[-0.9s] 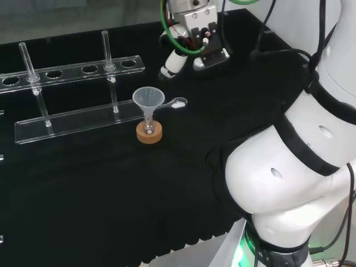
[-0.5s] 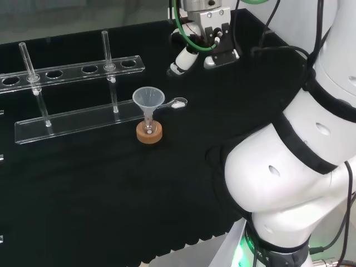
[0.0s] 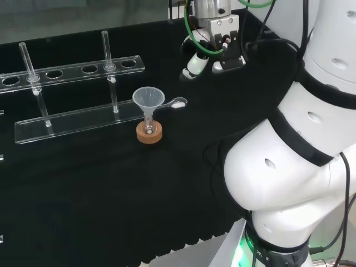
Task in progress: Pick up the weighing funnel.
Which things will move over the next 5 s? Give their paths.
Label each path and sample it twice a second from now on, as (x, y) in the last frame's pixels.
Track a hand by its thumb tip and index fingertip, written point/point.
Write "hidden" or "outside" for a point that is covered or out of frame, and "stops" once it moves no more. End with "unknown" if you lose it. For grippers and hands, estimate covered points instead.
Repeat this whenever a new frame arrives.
white and black robot hand: (183, 78)/(215, 77) (185, 78)/(214, 77) (180, 92)/(206, 89) (176, 103)/(200, 98) (174, 107)/(198, 102) (176, 109)/(197, 105) (177, 111)/(196, 108) (177, 111)/(195, 108) (177, 112)/(194, 109) (177, 112)/(193, 109) (176, 112)/(190, 109)

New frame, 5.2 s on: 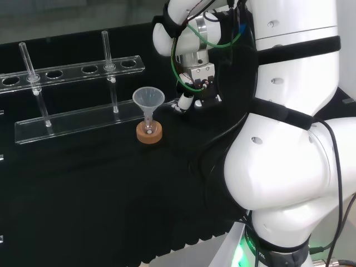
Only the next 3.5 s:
clear glass weighing funnel with white powder: (174, 103) (175, 102) (175, 102) (180, 94) (185, 87) (189, 75) (193, 67) (194, 62)
white and black robot hand: (176, 112)/(189, 109) (176, 112)/(187, 108) (176, 111)/(187, 107) (182, 103)/(193, 99) (187, 95)/(199, 92) (192, 84)/(204, 81) (196, 75)/(208, 73) (198, 71)/(209, 69)

